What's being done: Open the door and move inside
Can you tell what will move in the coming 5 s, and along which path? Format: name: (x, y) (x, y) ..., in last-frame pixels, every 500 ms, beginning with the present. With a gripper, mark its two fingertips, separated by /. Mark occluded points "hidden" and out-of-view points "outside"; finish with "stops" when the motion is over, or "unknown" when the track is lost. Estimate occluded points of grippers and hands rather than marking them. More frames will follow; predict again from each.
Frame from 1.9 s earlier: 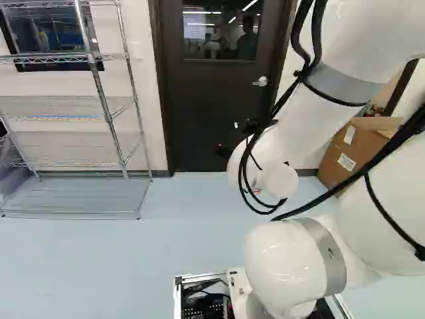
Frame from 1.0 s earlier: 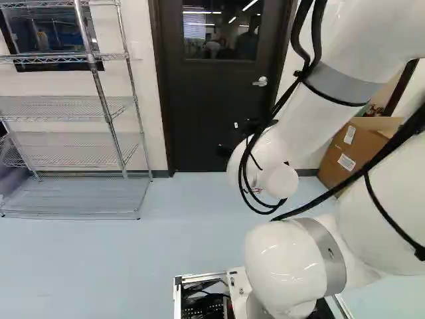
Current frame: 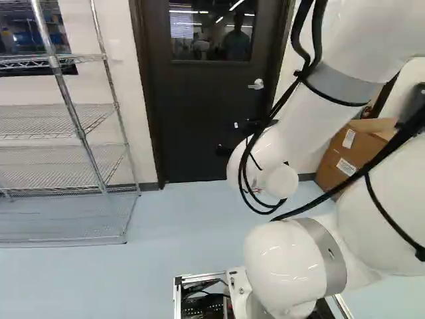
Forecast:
dark door with window: (210, 85) (196, 88) (187, 91) (186, 94) (185, 97) stops
robot's right gripper: (220, 145)/(249, 143) (220, 145)/(249, 143) (220, 145)/(249, 143) (220, 145)/(249, 143) (220, 145)/(249, 143) (220, 144)/(248, 143) (219, 136)/(248, 135) (219, 126)/(247, 125) (219, 115)/(247, 115) (221, 104)/(248, 105) (224, 94)/(250, 94)

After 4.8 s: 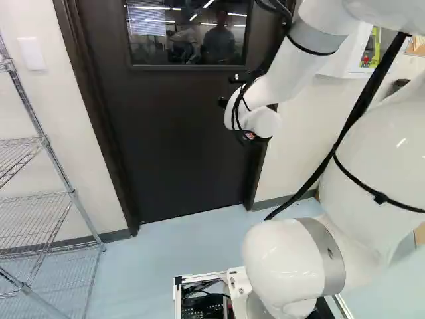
robot's right gripper: (223, 98)/(249, 98) (225, 88)/(251, 89) (224, 86)/(249, 86) (223, 92)/(248, 93) (222, 98)/(246, 99) (222, 105)/(245, 105) (222, 111)/(245, 112) (222, 114)/(245, 115) (224, 112)/(247, 112) (227, 107)/(251, 108) (228, 100)/(253, 101)

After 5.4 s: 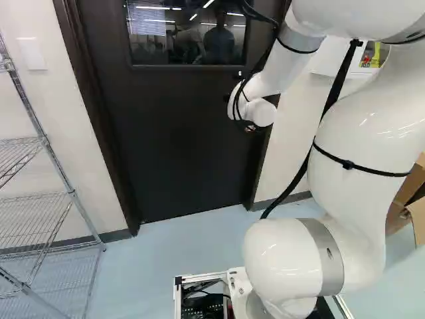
robot's right gripper: (228, 93)/(253, 94) (229, 86)/(254, 87) (229, 85)/(254, 86) (227, 91)/(251, 91) (225, 97)/(249, 97) (227, 103)/(250, 103) (229, 109)/(251, 109) (228, 112)/(251, 112) (225, 113)/(247, 112) (220, 109)/(242, 106) (218, 107)/(240, 104)

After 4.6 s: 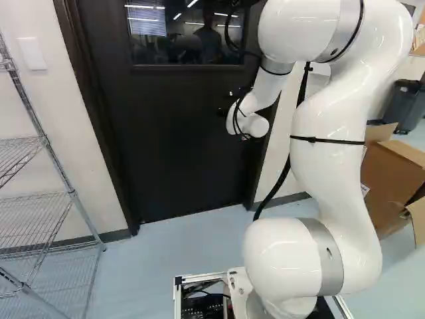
dark door with window: (183, 96) (182, 95) (181, 95) (179, 94) (176, 92) stops
robot's right gripper: (220, 108)/(241, 105) (218, 107)/(239, 104) (216, 105)/(237, 102) (213, 103)/(233, 100) (210, 101)/(229, 98) (208, 100)/(227, 96) (209, 101)/(228, 97) (211, 102)/(231, 99) (215, 104)/(236, 102) (218, 106)/(240, 105) (220, 108)/(243, 108)

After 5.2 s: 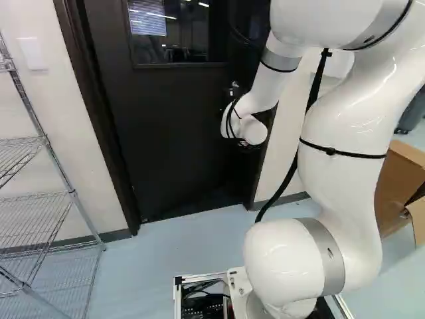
dark door with window: (173, 91) (173, 91) (173, 91) (176, 91) (185, 93) (182, 94) (179, 96) (177, 97) stops

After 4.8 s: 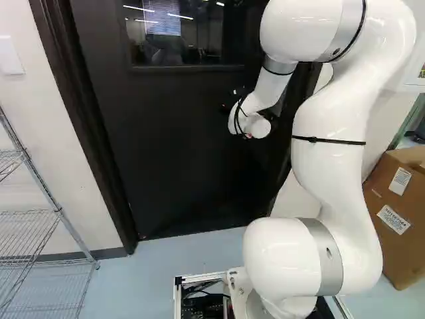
dark door with window: (176, 98) (174, 96) (172, 95) stops
robot's right gripper: (223, 104)/(246, 103) (223, 102)/(244, 100) (222, 101)/(242, 99) (221, 101)/(242, 99) (220, 99)/(241, 97) (220, 100)/(241, 98) (225, 103)/(246, 102) (225, 105)/(247, 105) (224, 108)/(247, 108) (223, 111)/(247, 111) (224, 115)/(250, 114)

